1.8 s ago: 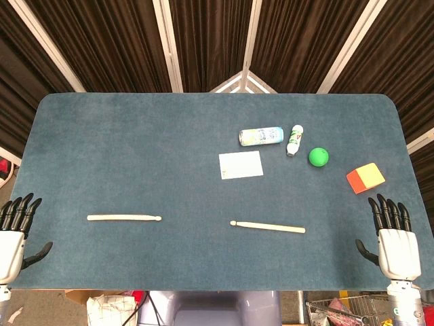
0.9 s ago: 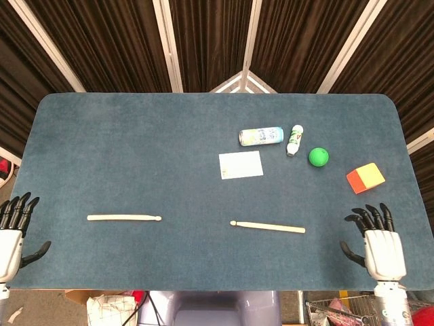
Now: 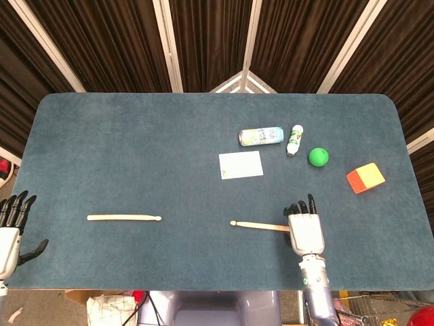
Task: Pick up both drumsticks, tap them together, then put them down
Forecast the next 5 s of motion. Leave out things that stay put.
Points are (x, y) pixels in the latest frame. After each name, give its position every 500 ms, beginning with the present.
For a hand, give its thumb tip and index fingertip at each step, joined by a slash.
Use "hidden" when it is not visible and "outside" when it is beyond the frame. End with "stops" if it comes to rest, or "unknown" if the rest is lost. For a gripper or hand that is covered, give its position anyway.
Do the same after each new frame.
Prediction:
light wooden drumstick: (268, 227) (268, 227) (268, 227) (268, 227) (268, 227) (268, 227) (265, 228) (263, 225) (264, 216) (276, 199) (294, 190)
left robot hand: (47, 240)/(36, 196) (47, 239)/(35, 196) (47, 240)/(37, 196) (48, 240)/(38, 196) (48, 240)/(38, 196) (49, 241)/(39, 197) (49, 241)/(39, 197) (49, 242)/(39, 198) (52, 240)/(44, 196) (67, 233)/(67, 193) (77, 221)/(80, 184)
right robot hand: (285, 234)/(285, 214) (276, 234)/(275, 215) (275, 234)/(274, 217) (275, 233)/(275, 218) (275, 232)/(274, 218) (275, 232)/(273, 220) (273, 232)/(271, 221) (269, 230)/(269, 220) (270, 223)/(272, 213) (281, 206)/(285, 198) (296, 196)/(300, 187)

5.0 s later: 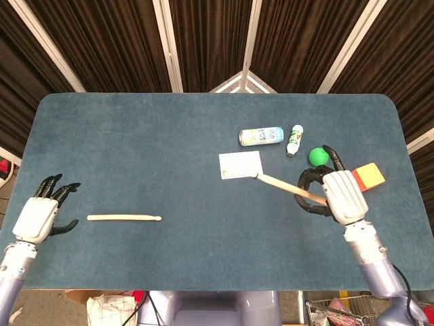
light wooden drumstick: (124, 218) (124, 218) (124, 218) (124, 218) (124, 218) (124, 218) (124, 218) (124, 217) (123, 217) (122, 215) (124, 208)
light wooden drumstick: (294, 190) (304, 185) (304, 185) (305, 186) (306, 186) (306, 186) (307, 185) (309, 185) (311, 185) stops
left robot hand: (77, 221)/(80, 184) (91, 219)/(96, 192) (97, 223)/(102, 200) (103, 224)/(106, 206) (107, 224)/(110, 210) (109, 223)/(112, 212) (109, 222)/(111, 213) (107, 222)/(110, 213) (106, 221)/(109, 213) (105, 220)/(108, 211) (106, 215)/(108, 207)
right robot hand: (296, 196)/(300, 187) (306, 191)/(311, 183) (304, 192)/(309, 183) (306, 192)/(311, 184) (307, 192)/(312, 184) (308, 192)/(313, 184) (309, 192)/(314, 183) (311, 192)/(316, 183) (313, 191)/(318, 183) stops

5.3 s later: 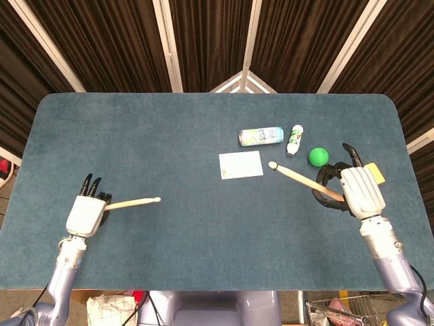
light wooden drumstick: (126, 204) (133, 194) (146, 189) (167, 195) (183, 196) (196, 193) (204, 196) (203, 197) (198, 198) (193, 194) (194, 197)
light wooden drumstick: (311, 184) (300, 179) (274, 172) (239, 172) (223, 175) (216, 184) (214, 188) (214, 189) (224, 181) (227, 182) (216, 194)
left robot hand: (108, 211)/(109, 203) (117, 201)/(116, 192) (131, 194)/(130, 186) (153, 200)/(151, 191) (169, 200)/(167, 192) (182, 197)/(180, 189) (189, 199)/(188, 191) (189, 199)/(188, 191) (185, 200)/(183, 192) (179, 196)/(178, 188) (181, 197)/(179, 188)
right robot hand: (313, 190)/(318, 182) (304, 186)/(309, 178) (280, 179)/(284, 171) (248, 179)/(252, 171) (233, 184)/(237, 175) (228, 193)/(231, 183) (227, 198)/(229, 188) (228, 199)/(230, 189) (236, 190)/(239, 181) (238, 192)/(242, 183) (229, 203)/(232, 193)

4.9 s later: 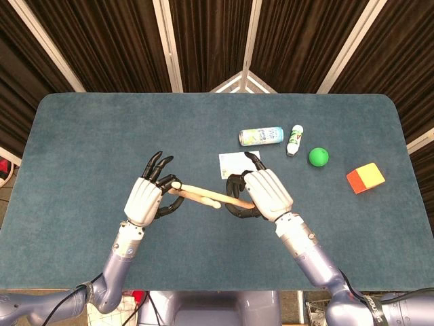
light wooden drumstick: (195, 197) (187, 199) (151, 202) (124, 207) (124, 209) (127, 205) stops
light wooden drumstick: (214, 196) (235, 182) (276, 180) (301, 189) (299, 197) (299, 200) (292, 206) (285, 212) (285, 208) stops
left robot hand: (182, 197)/(180, 187) (173, 199)/(172, 191) (133, 202)/(133, 195) (106, 210)/(108, 202) (108, 214)/(112, 202) (114, 212)/(122, 192) (105, 203)/(111, 178) (96, 201)/(103, 175) (94, 203)/(100, 178) (94, 202)/(99, 178) (79, 230)/(82, 200)
right robot hand: (227, 204)/(229, 195) (246, 191)/(250, 182) (284, 187)/(287, 178) (306, 194)/(309, 186) (306, 202)/(308, 193) (306, 205)/(307, 196) (300, 211)/(300, 201) (293, 217)/(292, 206) (294, 215)/(291, 203) (294, 210)/(287, 183) (319, 207)/(319, 175)

